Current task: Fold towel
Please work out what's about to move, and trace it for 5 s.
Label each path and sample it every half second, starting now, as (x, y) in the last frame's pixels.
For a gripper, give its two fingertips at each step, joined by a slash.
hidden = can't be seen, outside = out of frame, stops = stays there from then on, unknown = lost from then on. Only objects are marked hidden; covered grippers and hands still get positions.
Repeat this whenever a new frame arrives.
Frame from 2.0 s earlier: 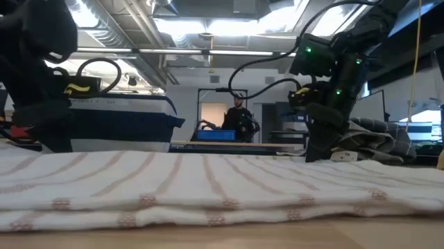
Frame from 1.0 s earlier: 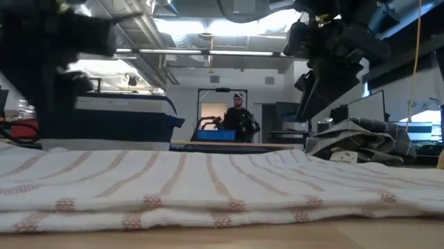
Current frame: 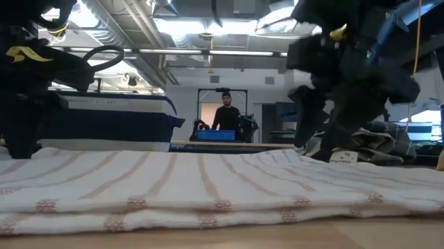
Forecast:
white towel with red stripes: (203, 181) (206, 181) (206, 181) (205, 181) (204, 181) (204, 181) (207, 177) (202, 166) (189, 131) (184, 108) (185, 103)
yellow checked towel: hidden hidden hidden hidden hidden hidden hidden hidden (4, 80) (5, 96) (7, 118)
robot's left gripper: (14, 172)/outside (9, 170)/outside (34, 147)/outside (21, 175)/outside (10, 178)/outside (9, 178)/outside outside (17, 147)/(16, 148) (63, 80)/(63, 80) (80, 57)/(79, 57) (9, 13)/(9, 12)
robot's right gripper: (323, 142)/(298, 139) (364, 175)/(336, 168) (338, 159)/(315, 154) (339, 159)/(316, 154) (366, 162)/(335, 159) (367, 180)/(340, 174) (354, 179)/(352, 179) (338, 145)/(338, 145) (323, 87)/(323, 87) (313, 57)/(313, 57) (342, 5)/(342, 5)

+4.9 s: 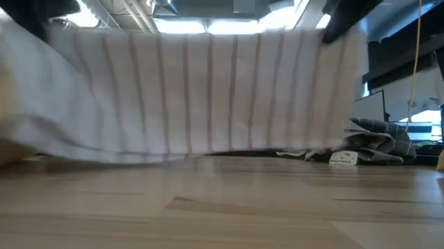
white towel with red stripes: (184, 95) (191, 131) (199, 141) (205, 148) (205, 148) (202, 149) (182, 149) (163, 151) (163, 154) stops
yellow checked towel: (7, 118) hidden hidden (17, 144) (17, 144) (14, 145) hidden hidden (100, 27) (193, 52) (210, 103)
robot's left gripper: (38, 41)/(37, 41) (54, 98)/(53, 99) (73, 129)/(70, 131) (58, 106)/(45, 108) outside outside outside outside outside (193, 11)/(193, 11) (227, 61)/(228, 61)
robot's right gripper: (329, 29)/(329, 29) (330, 89)/(330, 89) (317, 124)/(317, 124) (327, 118)/(326, 114) (265, 89)/(268, 97) (257, 138)/(260, 135) (259, 141)/(262, 137) (281, 156)/(282, 151) (279, 155)/(281, 151) stops

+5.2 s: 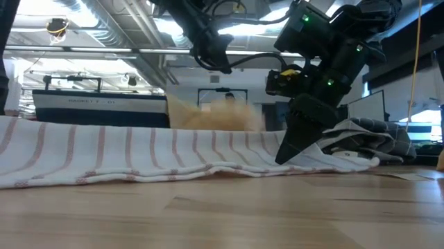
white towel with red stripes: (163, 154) (163, 154) (178, 157) (191, 160) (198, 160) stops
robot's left gripper: (227, 69)/(230, 69) (166, 17)/(167, 12) (61, 133)/(53, 132) (24, 143)/(13, 145) outside outside outside outside outside outside outside
robot's right gripper: (277, 154)/(278, 150) (277, 154)/(278, 150) (278, 153)/(283, 155) (280, 125)/(293, 146) (347, 52)/(304, 76) (381, 162)/(337, 159) (401, 179)/(349, 169) (407, 182)/(354, 161) (385, 181)/(366, 172) (380, 178)/(360, 168) (421, 185)/(372, 165)

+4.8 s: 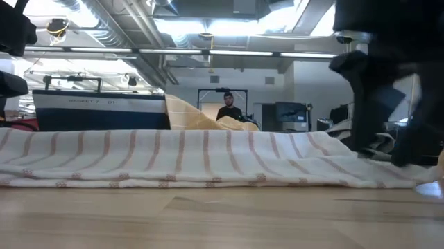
white towel with red stripes: (196, 160) (196, 160) (197, 160) (184, 140) (173, 142) (166, 146) (169, 151) (170, 153) (178, 151) (209, 131) (196, 93)
robot's right gripper: (401, 153)/(358, 138) (418, 206)/(387, 192) (390, 184)/(389, 183) (342, 91)/(342, 91) (365, 156)/(349, 146) (392, 175)/(355, 158) (414, 162)/(371, 147) (394, 188)/(359, 170) (361, 169)/(360, 168) outside outside

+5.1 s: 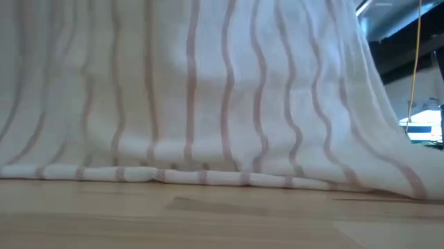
white towel with red stripes: (194, 93) (198, 93) (189, 90) (208, 86) (219, 114) (212, 128) (205, 142) (198, 156) (198, 160) (202, 167) (203, 169)
robot's left gripper: outside outside (56, 10)/(56, 10) outside outside (73, 48)/(73, 48) (100, 80)/(100, 80) (82, 76)/(79, 72) (11, 168)/outside outside (114, 91)/(112, 87)
robot's right gripper: outside (304, 2)/(304, 2) (345, 26)/(345, 26) outside outside (328, 59)/(328, 58) (313, 102)/(313, 101) (323, 92)/(325, 91) (301, 148)/(301, 147) (391, 136)/(368, 158) (245, 115)/(248, 112)

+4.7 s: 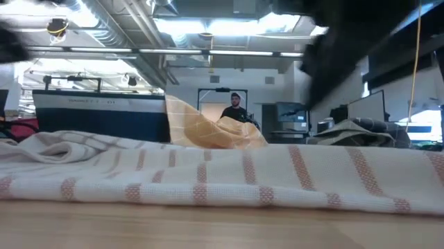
white towel with red stripes: (205, 171) (201, 168) (198, 166) (198, 166) (198, 166) (198, 170) (199, 171) (205, 181) (208, 185) (208, 185) (203, 184)
robot's left gripper: outside (114, 118)/(112, 119) (114, 138)/(109, 141) (122, 124)/(117, 126) (143, 140)/(146, 142) (134, 130)/(139, 137) (102, 158)/(96, 161) outside (50, 160)/(40, 160) (57, 159)/(48, 159) (37, 183)/(25, 188)
robot's right gripper: (314, 73)/(301, 95) (250, 151)/(251, 142) (249, 125)/(257, 113) (264, 134)/(261, 132) (264, 162)/(265, 157) (265, 162)/(265, 160) (266, 163)/(265, 161) (293, 147)/(285, 151) (297, 154)/(295, 144) (284, 142)/(288, 138) (309, 150)/(313, 140)

